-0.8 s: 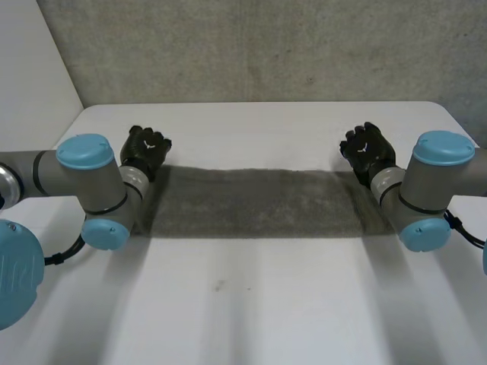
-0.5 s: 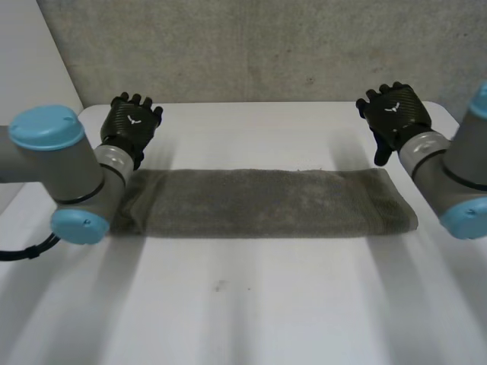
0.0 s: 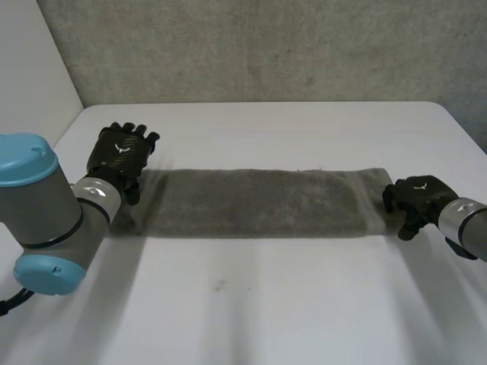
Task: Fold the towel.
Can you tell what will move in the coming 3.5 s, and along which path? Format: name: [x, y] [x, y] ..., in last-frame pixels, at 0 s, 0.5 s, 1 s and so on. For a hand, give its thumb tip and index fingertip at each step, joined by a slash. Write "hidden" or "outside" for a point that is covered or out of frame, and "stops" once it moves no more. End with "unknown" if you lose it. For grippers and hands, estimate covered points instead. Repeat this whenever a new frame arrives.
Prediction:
gray towel: [263, 203] [335, 216] [303, 216] [275, 217] [268, 223] [259, 226] stops
left robot hand: [132, 201]/[155, 137] [130, 204]/[153, 140] [138, 203]/[160, 137] [149, 205]/[171, 137] [174, 221]/[197, 153] [174, 224]/[194, 154] [186, 219]/[201, 147] [237, 227]/[255, 154]
right robot hand: [404, 236]/[389, 207] outside outside [250, 244]/[204, 190] [288, 240]/[252, 177] [286, 237]/[250, 175] [264, 233]/[228, 177] [288, 229]/[265, 167]

